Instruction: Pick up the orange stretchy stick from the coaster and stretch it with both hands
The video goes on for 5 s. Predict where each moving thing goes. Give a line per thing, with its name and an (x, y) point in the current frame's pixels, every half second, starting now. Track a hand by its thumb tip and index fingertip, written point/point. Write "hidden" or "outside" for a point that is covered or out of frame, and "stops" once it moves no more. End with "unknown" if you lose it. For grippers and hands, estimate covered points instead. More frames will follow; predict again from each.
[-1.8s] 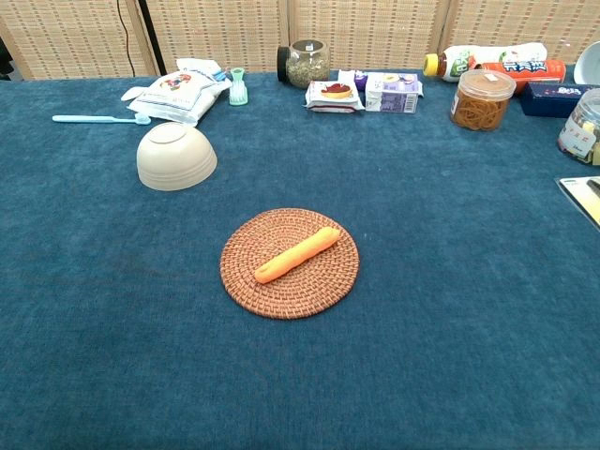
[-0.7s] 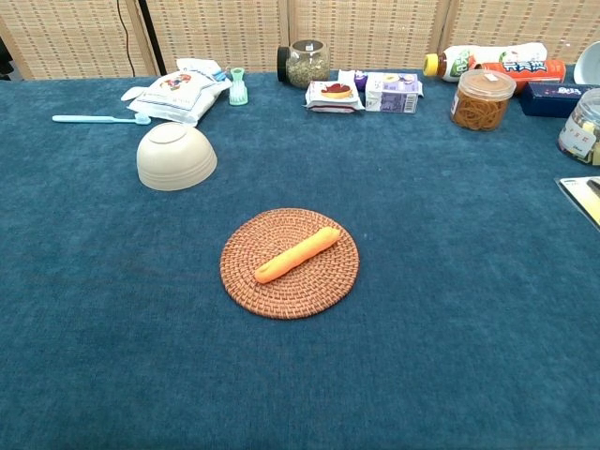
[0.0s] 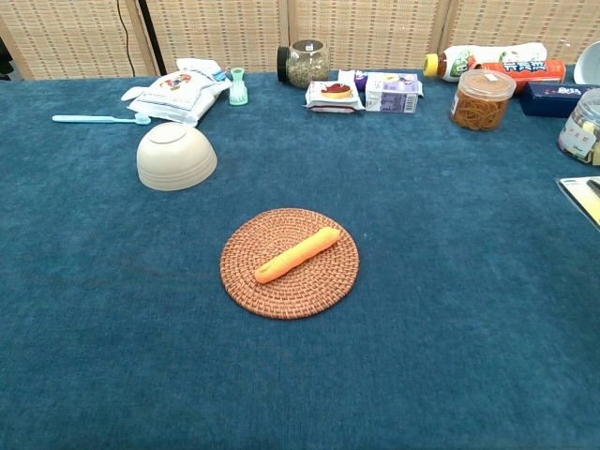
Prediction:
orange stretchy stick: (297, 255) (297, 255) (297, 255) (297, 255) (297, 255) (297, 255) (297, 256) (296, 258) (297, 247) (306, 196) (311, 158)
right robot hand: outside (514, 160)/(482, 131) (450, 178)/(427, 159) (387, 197)/(360, 177) (347, 216)/(321, 198) (336, 236)/(309, 218) (332, 248)/(311, 233) (328, 253)/(311, 239) (328, 244)/(313, 230) (339, 203)/(327, 186) (346, 174)/(337, 156)

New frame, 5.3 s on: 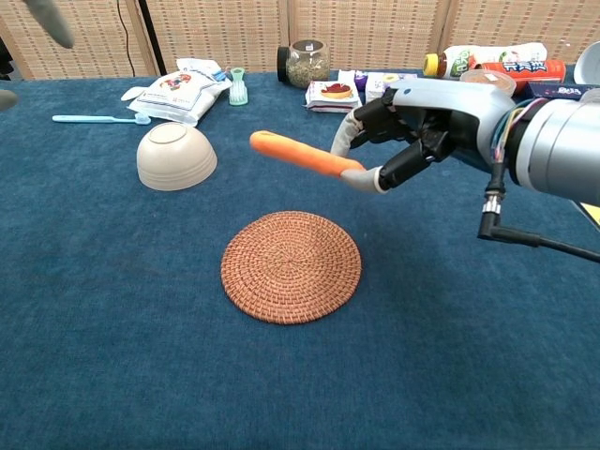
orange stretchy stick: (307, 156) (270, 149) (254, 142) (250, 130) (248, 130) (247, 134) (249, 138) (252, 138) (252, 133) (247, 112) (238, 85)
left robot hand: (14, 98)/(69, 44) (113, 118)/(160, 74) (172, 139)/(218, 95) (221, 136)/(256, 99) (227, 135)/(257, 102) (232, 137)/(246, 116) (235, 139)/(245, 118) (234, 134)/(241, 115) (225, 118)/(230, 98) (196, 71)/(199, 51) (159, 17)/(161, 0)
right robot hand: (344, 174)/(337, 157) (309, 172)/(304, 157) (292, 167)/(289, 151) (290, 161)/(286, 144) (287, 163)/(284, 145) (287, 169)/(283, 151) (290, 174)/(286, 156) (297, 180)/(293, 162) (309, 187)/(304, 169) (328, 190)/(323, 172) (351, 191)/(344, 174)

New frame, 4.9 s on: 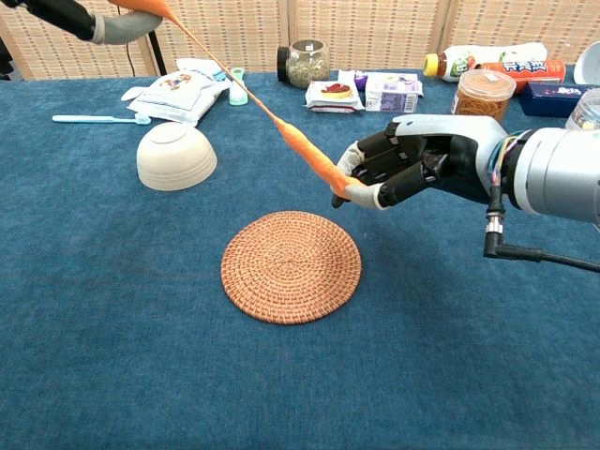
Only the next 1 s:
orange stretchy stick: (239, 90) (236, 66) (242, 66)
right robot hand: (348, 190)/(341, 173) (365, 193)/(357, 176) (382, 196)/(375, 179)

